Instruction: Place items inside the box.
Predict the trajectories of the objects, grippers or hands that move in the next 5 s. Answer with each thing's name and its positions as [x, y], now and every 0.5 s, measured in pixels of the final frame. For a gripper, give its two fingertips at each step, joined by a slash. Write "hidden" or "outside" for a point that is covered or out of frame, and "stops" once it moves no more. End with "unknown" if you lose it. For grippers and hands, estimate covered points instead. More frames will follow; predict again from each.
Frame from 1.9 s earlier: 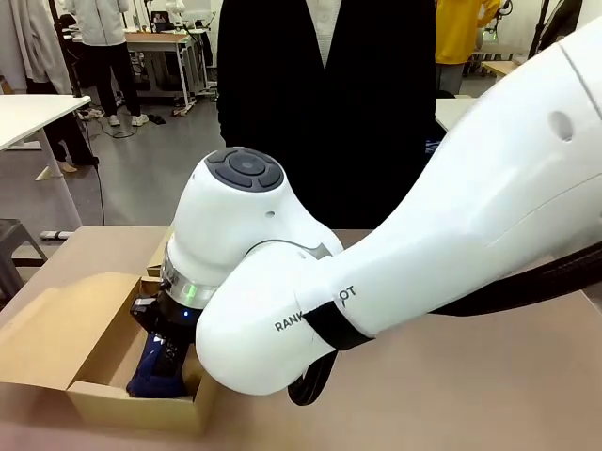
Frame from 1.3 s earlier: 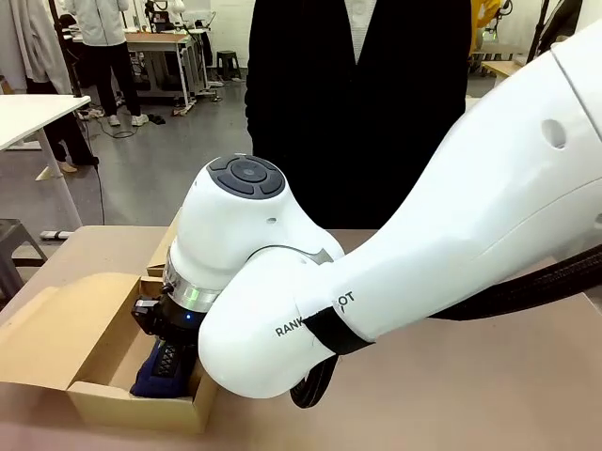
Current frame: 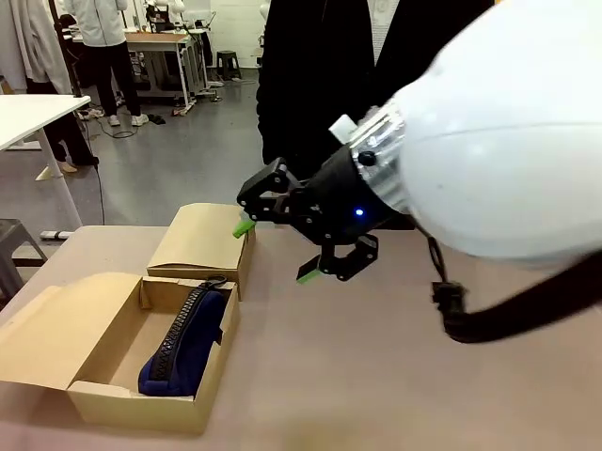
robot's left gripper: outside outside outside outside outside outside outside [6, 177]/[38, 200] [70, 283]/[98, 250] [23, 291]/[52, 244] [26, 293]/[54, 249]
robot's right gripper: [286, 279]/[229, 236] [250, 307]/[188, 270] [382, 239]/[347, 178] [550, 221]/[547, 156] [594, 309]/[576, 248] [595, 305]/[578, 243] stops

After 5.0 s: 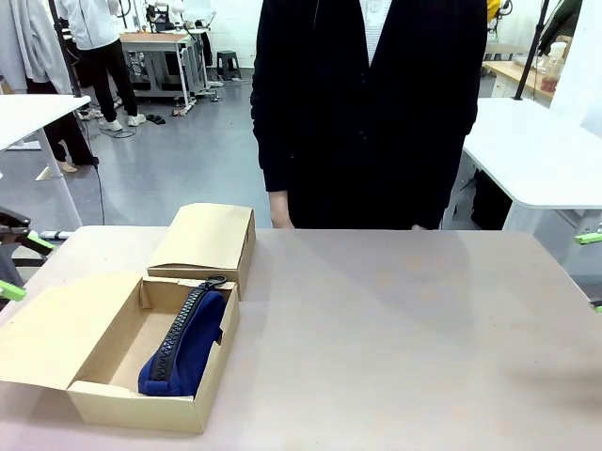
cardboard box with hinged lid: [126, 350] [126, 350] [126, 350] [126, 350] [126, 350] [126, 350] [125, 349] [119, 338] [134, 342] [148, 345] [156, 349]
robot's left gripper: [26, 293]/[54, 249] outside/[8, 285] outside/[23, 308] [7, 339]/[34, 309] outside/[15, 306] [5, 338]/[25, 308] [28, 332]/[52, 300] [26, 313]/[60, 277] [40, 298]/[75, 257] [108, 330]/[145, 285] [170, 353]/[198, 311]

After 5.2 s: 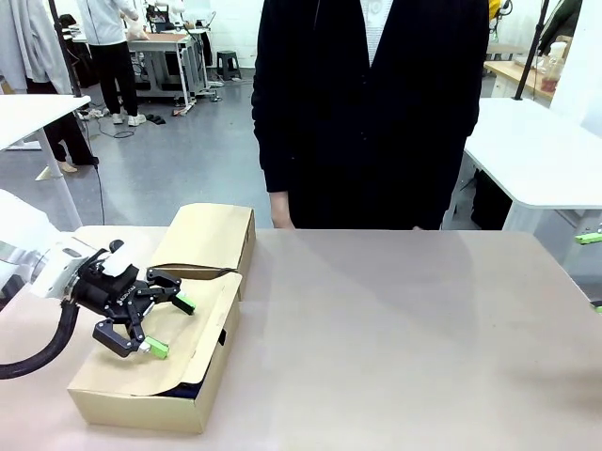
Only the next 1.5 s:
robot's left gripper: [170, 351]/[197, 310] [134, 335]/[170, 292] [32, 278]/[93, 261] [43, 212]/[74, 242]

